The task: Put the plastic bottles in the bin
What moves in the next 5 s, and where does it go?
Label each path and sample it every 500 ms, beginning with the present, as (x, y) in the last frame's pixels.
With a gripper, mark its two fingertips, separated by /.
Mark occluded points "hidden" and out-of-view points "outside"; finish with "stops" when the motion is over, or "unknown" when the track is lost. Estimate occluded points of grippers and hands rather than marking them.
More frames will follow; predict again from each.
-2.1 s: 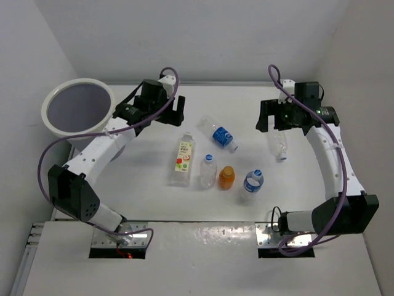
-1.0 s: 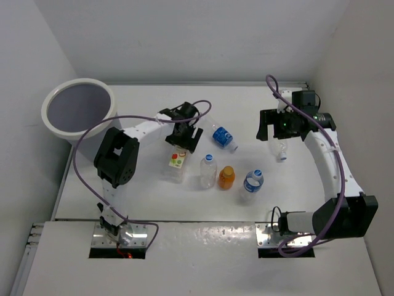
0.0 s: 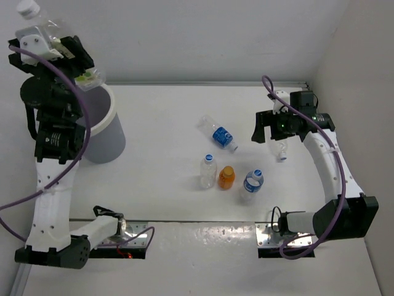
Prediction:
clear bottle with fruit label: (63, 47) (71, 86) (76, 116) (80, 121) (83, 121) (85, 121) (85, 121) hidden (85, 121) (88, 118) hidden
clear bottle with blue cap: (208, 172) (208, 172) (208, 172) (208, 172) (208, 172) (209, 171) (199, 142) (163, 93) (86, 86) (71, 123) (71, 123)
blue-label water bottle: (252, 185) (252, 185) (252, 185) (252, 185) (252, 185) (252, 185) (252, 185) (252, 183) (249, 170) (239, 137) (213, 118)
robot's left gripper: (47, 46)/(77, 37) (43, 76)/(70, 68) (80, 64)/(105, 73) (178, 130)/(181, 152) (202, 151)/(201, 171) (212, 159)/(211, 173) (201, 129)/(204, 139) (152, 66)/(162, 74) (74, 70)/(91, 71) (66, 90)/(94, 93) (153, 87)/(162, 110)
robot's right gripper: (253, 138)/(272, 134) (249, 138)/(267, 134) (249, 139)/(267, 134) (262, 143)/(279, 141) (258, 150)/(273, 146) (259, 163)/(275, 155) (252, 182)/(264, 168) (249, 183)/(258, 171) (248, 171)/(255, 162) (241, 135)/(250, 126) (218, 109)/(224, 108)

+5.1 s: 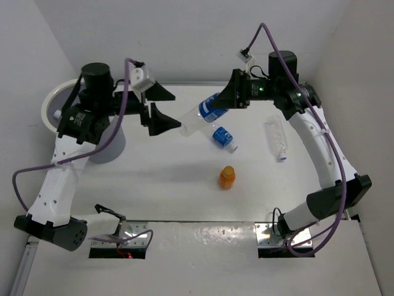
blue-label water bottle: (206, 113) (198, 111) (196, 109) (152, 82) (104, 92) (83, 108) (90, 113) stops
small orange bottle: (227, 178) (227, 178) (227, 178) (227, 178) (227, 178) (227, 178) (226, 178) (225, 179) (218, 167) (204, 143) (179, 115)
robot's left gripper: (175, 98)/(180, 123) (191, 102)/(200, 126) (195, 110)/(201, 124) (146, 87)/(159, 92) (76, 84)/(91, 82) (63, 106)/(85, 99) (66, 105)/(88, 98) (67, 99)/(90, 94) (124, 99)/(138, 116) (181, 121)/(186, 145) (194, 119)/(198, 133)
robot's right gripper: (209, 105)/(215, 105) (202, 104)/(207, 104) (201, 107)/(205, 107) (243, 98)/(255, 99) (233, 153)/(248, 144) (227, 163)/(240, 151) (221, 182)/(231, 169) (222, 183)/(229, 174) (215, 154)/(222, 148) (197, 131)/(203, 127) (197, 127)/(202, 123)

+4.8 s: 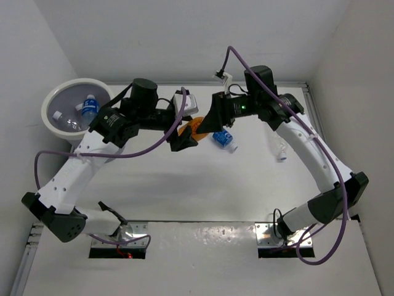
small orange bottle: (195, 128) (156, 95) hidden hidden (68, 106) (66, 104) (65, 104) (65, 104) (66, 104) (67, 105) hidden
blue-label water bottle: (218, 134) (218, 134) (218, 134) (219, 135) (218, 132) (206, 114) (189, 112) (157, 104) (91, 60) (83, 93) (90, 108)
robot's left gripper: (192, 120)/(197, 143) (180, 108)/(189, 121) (80, 83)/(98, 84) (53, 106)/(79, 103) (64, 98)/(89, 97) (112, 91)/(128, 100) (169, 97)/(174, 112) (174, 93)/(176, 104) (65, 39)/(84, 41) (62, 80)/(79, 78) (81, 93)/(97, 94)
robot's right gripper: (197, 130)/(201, 127) (203, 118)/(211, 114) (210, 122)/(225, 117) (211, 134)/(226, 125) (219, 143)/(226, 136) (214, 127)/(221, 122) (185, 130)/(189, 119) (178, 135)/(181, 124) (230, 91)/(244, 88) (263, 108)/(282, 110) (274, 130)/(294, 132)

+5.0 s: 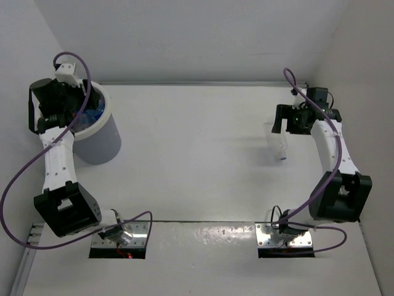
clear unlabelled bottle: (277, 138) (277, 138) (278, 138) (274, 130) (221, 110) (194, 112) (178, 105) (96, 59) (55, 88) (58, 105) (64, 109)
robot's left gripper: (81, 93)/(97, 94) (61, 54)/(88, 58) (72, 47)/(100, 53) (90, 62)/(113, 68) (148, 83)/(157, 91) (177, 88)/(182, 101) (174, 87)/(179, 96) (60, 32)/(80, 30) (19, 77)/(40, 70) (46, 115)/(63, 109) (49, 112)/(69, 104)
robot's right gripper: (274, 130)/(294, 132) (276, 137)/(295, 137) (274, 141)/(290, 141) (266, 137)/(277, 136) (211, 120)/(217, 111) (191, 130)/(195, 119) (189, 134)/(196, 116) (220, 98)/(232, 93) (224, 102)/(234, 99) (225, 106)/(234, 104) (228, 108)/(237, 106)

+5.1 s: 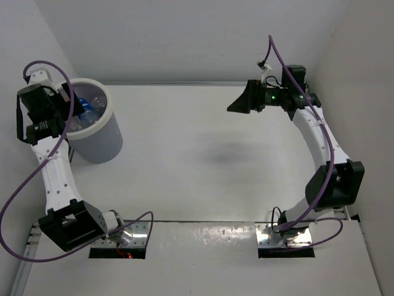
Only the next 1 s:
robot's left gripper: (52, 112)/(76, 103) outside/(33, 44) (106, 57)/(133, 65)
robot's right gripper: (228, 108)/(237, 106) (229, 113)/(239, 109) (259, 81)/(278, 79)

